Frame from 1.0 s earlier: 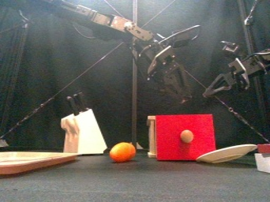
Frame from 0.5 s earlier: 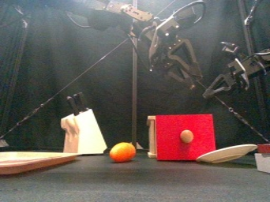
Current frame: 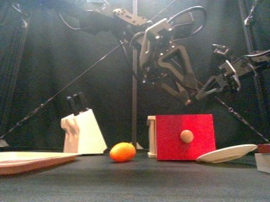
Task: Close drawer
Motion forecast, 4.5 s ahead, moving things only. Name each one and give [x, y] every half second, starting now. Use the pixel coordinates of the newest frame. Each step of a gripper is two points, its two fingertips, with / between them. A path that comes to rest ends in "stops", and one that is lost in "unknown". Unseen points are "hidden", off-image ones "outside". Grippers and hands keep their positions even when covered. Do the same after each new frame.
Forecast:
red drawer with wooden knob: [185, 137] [185, 137] [185, 137] [182, 137] [181, 137] [180, 137] [179, 137] [177, 137] stops
white plate: [227, 153] [227, 153] [227, 153] [227, 153] [227, 154] [226, 155] [226, 157] [226, 159] stops
robot's left gripper: [179, 93]/[184, 80] [173, 105]/[178, 93] [169, 115]/[175, 106] [169, 118]/[175, 110] [169, 119]/[176, 110] [174, 114]/[182, 106] [172, 114]/[180, 107] [170, 115]/[179, 109] [171, 117]/[179, 111] [171, 117]/[180, 111]
robot's right gripper: [200, 93]/[200, 93] [192, 101]/[192, 101] [188, 106]/[189, 106] [189, 111]/[189, 111] stops

